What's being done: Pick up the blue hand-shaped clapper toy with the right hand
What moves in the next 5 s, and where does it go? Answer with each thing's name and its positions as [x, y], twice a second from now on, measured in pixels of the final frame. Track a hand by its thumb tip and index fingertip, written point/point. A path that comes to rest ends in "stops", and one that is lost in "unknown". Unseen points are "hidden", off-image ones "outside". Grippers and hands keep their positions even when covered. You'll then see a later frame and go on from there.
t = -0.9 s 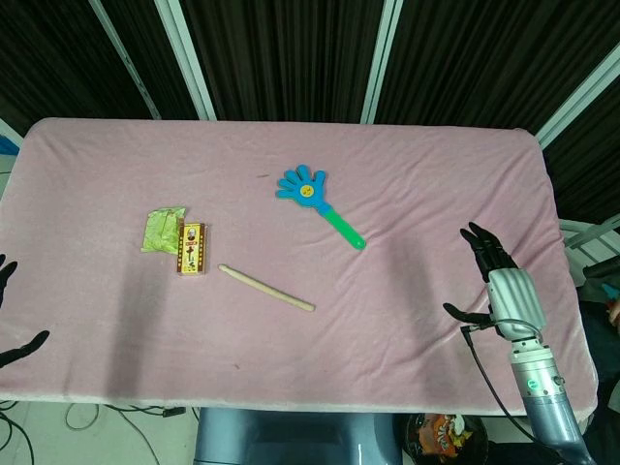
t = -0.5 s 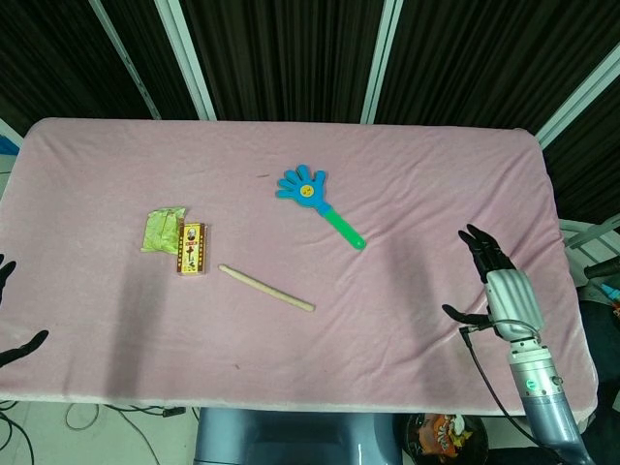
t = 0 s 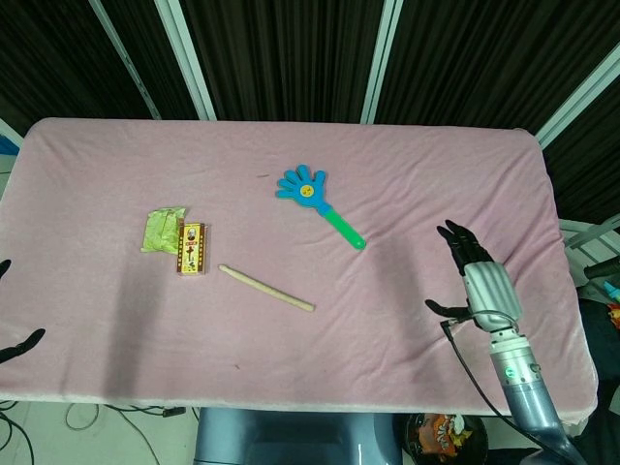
blue hand-shaped clapper toy: [316, 201] [316, 201] [316, 201] [316, 201] [316, 201] [318, 201] [320, 198] [321, 198] [321, 198] [308, 195] [306, 190]
right robot hand: [426, 301]/[438, 228] [367, 266]/[367, 205] [341, 237]/[343, 187] [331, 235]/[333, 192] [327, 234]/[329, 192] [345, 234]/[350, 192] [358, 233]/[364, 195] [364, 233]/[369, 200] [364, 232]/[367, 206] [356, 216]/[356, 200] [349, 206]/[351, 191]

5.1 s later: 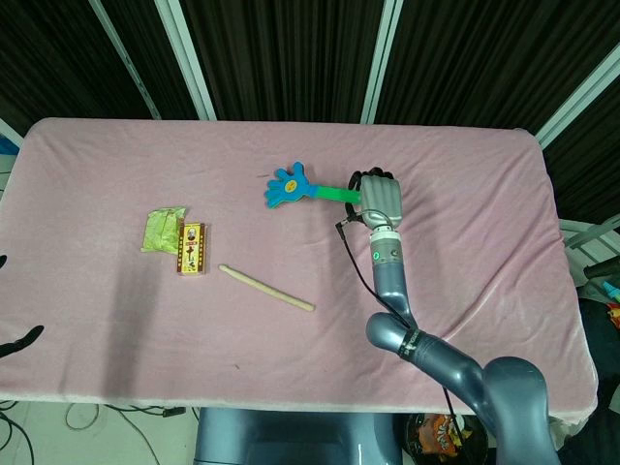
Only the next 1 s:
blue hand-shaped clapper toy: [305, 189] [365, 211] [476, 232]
right robot hand: [348, 203]/[350, 189] [387, 205]/[390, 192] [455, 212]/[464, 209]

